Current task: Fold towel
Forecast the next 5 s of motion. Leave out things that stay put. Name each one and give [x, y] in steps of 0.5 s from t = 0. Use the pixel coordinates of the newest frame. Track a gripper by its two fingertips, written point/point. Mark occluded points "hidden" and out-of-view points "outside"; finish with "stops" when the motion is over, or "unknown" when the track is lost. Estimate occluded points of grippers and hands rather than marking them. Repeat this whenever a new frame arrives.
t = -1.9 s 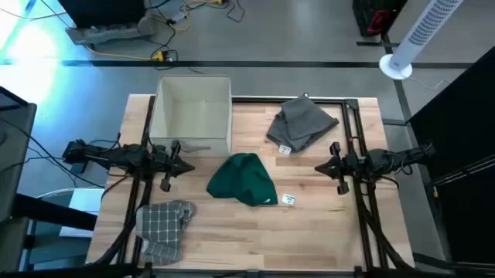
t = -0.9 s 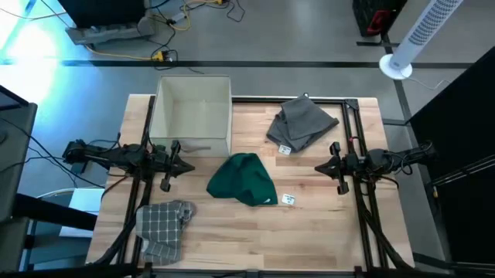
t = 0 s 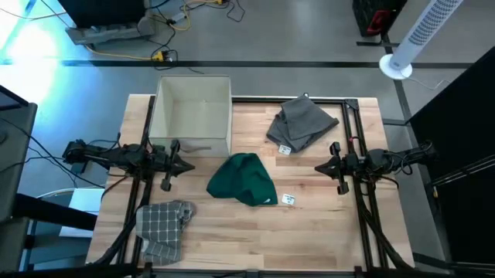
left gripper: [195, 167]/[195, 168] [192, 158]/[192, 158] [177, 132]/[177, 133] [202, 147]/[202, 149] [217, 156]/[217, 158] [215, 162]/[215, 165] [206, 176]/[205, 183] [197, 188]/[197, 198] stops
right gripper: [315, 168]/[315, 169] [314, 161]/[314, 163] [341, 135]/[341, 137] [313, 143]/[313, 145] [291, 154]/[291, 156] [282, 166]/[282, 171] [277, 172]/[276, 186] [267, 181]/[267, 197] [264, 184]/[264, 196] [261, 186]/[261, 194] [261, 183]/[261, 187]

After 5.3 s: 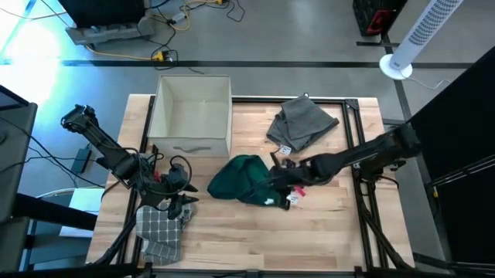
green towel: [245, 181] [273, 187] [270, 186] [258, 185] [271, 196] [265, 169] [265, 174] [266, 168] [265, 162] stops
left gripper: [198, 191]/[199, 200] [199, 188]/[201, 197] [199, 191]/[201, 201] [199, 197]/[201, 206] [198, 198]/[200, 207] [215, 202]/[218, 211] [226, 207]/[231, 215] [239, 207]/[245, 215] [240, 202]/[248, 209] [235, 194]/[243, 200] [236, 188]/[245, 191]
right gripper: [261, 181]/[261, 183] [272, 149]/[272, 151] [272, 156]/[272, 157] [270, 172]/[270, 174] [280, 149]/[280, 151] [274, 151]/[274, 152] [276, 148]/[276, 150] [277, 139]/[277, 141] [278, 134]/[278, 136] stops

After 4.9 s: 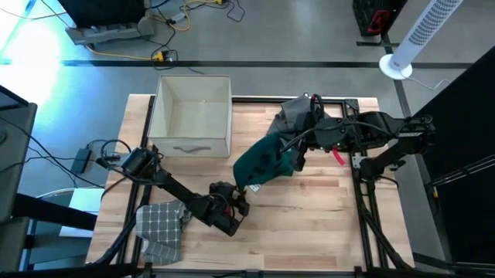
green towel: [265, 161] [265, 162] [263, 165] [260, 175] [260, 205] [269, 241] [268, 235] [268, 205] [267, 218] [265, 249] [268, 234]
left gripper: [236, 188]/[246, 191] [238, 191]/[241, 192] [225, 190]/[226, 192] [208, 185]/[208, 187] [192, 213]/[191, 215] [188, 244]/[187, 245] [197, 212]/[196, 214] [211, 206]/[211, 208] [188, 222]/[187, 223] [193, 236]/[192, 237] [200, 229]/[199, 230]
right gripper: [278, 133]/[278, 134] [279, 133]/[279, 135] [298, 135]/[298, 137] [327, 149]/[327, 150] [349, 190]/[349, 192] [363, 239]/[363, 240] [345, 202]/[345, 204] [336, 202]/[336, 203] [356, 229]/[357, 230] [357, 247]/[358, 249] [356, 237]/[356, 238]

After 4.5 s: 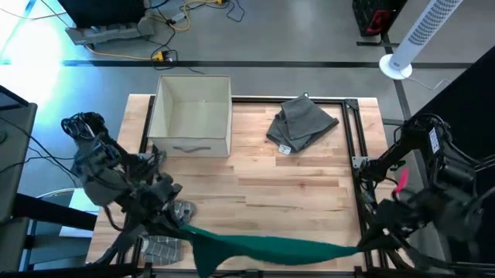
green towel: [265, 249] [268, 234] [272, 219] [270, 238] [268, 251] [265, 233] [264, 217] [264, 212] [264, 213] stops
left gripper: [193, 236]/[192, 237] [200, 229]/[199, 230] [207, 222]/[207, 224] [189, 236]/[188, 238] [193, 227]/[192, 228] [200, 197]/[200, 198] [209, 188]/[209, 190] [213, 184]/[213, 185] [211, 194]/[211, 196] [208, 208]/[208, 210] [206, 216]/[207, 217]
right gripper: [357, 247]/[358, 249] [356, 237]/[356, 238] [355, 226]/[355, 228] [368, 247]/[368, 248] [355, 233]/[355, 235] [339, 208]/[339, 210] [335, 192]/[335, 194] [328, 192]/[328, 193] [322, 212]/[322, 214] [320, 230]/[320, 232] [319, 236]/[320, 238]

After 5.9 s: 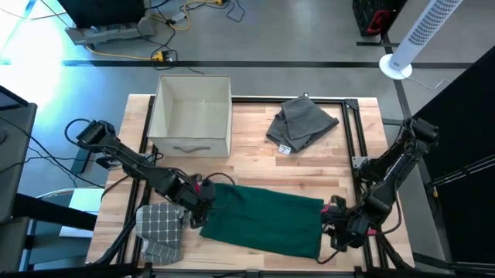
green towel: [263, 221] [263, 221] [262, 221] [257, 219] [250, 217] [256, 217] [264, 218] stops
left gripper: [203, 223]/[206, 221] [207, 221]/[209, 218] [210, 213]/[212, 211] [204, 213]/[206, 211] [196, 215]/[198, 213] [201, 217]/[204, 214] [210, 218]/[212, 216] [209, 219]/[211, 216] [208, 219]/[211, 215] [208, 221]/[212, 218] [209, 226]/[212, 222]
right gripper: [319, 234]/[320, 238] [313, 229]/[314, 233] [313, 228]/[314, 232] [308, 225]/[309, 229] [301, 222]/[302, 226] [307, 223]/[307, 227] [315, 224]/[315, 228] [315, 224]/[316, 228] [312, 227]/[313, 231] [313, 230]/[314, 234] [316, 231]/[317, 235]

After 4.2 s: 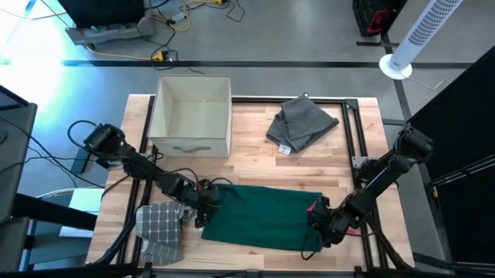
green towel: [262, 217] [265, 217] [267, 217] [268, 217] [272, 217] [275, 217] stops
left gripper: [208, 219]/[211, 215] [208, 223]/[212, 219] [209, 228]/[212, 223] [211, 230]/[215, 226] [215, 224]/[218, 220] [219, 208]/[222, 202] [220, 196]/[221, 188] [220, 192]/[221, 184] [219, 194]/[221, 186] [216, 198]/[219, 190] [216, 198]/[219, 191]
right gripper: [311, 229]/[312, 233] [314, 230]/[315, 234] [317, 232]/[318, 236] [315, 235]/[317, 240] [317, 235]/[319, 240] [325, 218]/[327, 224] [329, 199]/[332, 206] [328, 192]/[332, 198] [323, 200]/[328, 206] [317, 215]/[323, 222] [316, 212]/[321, 219]

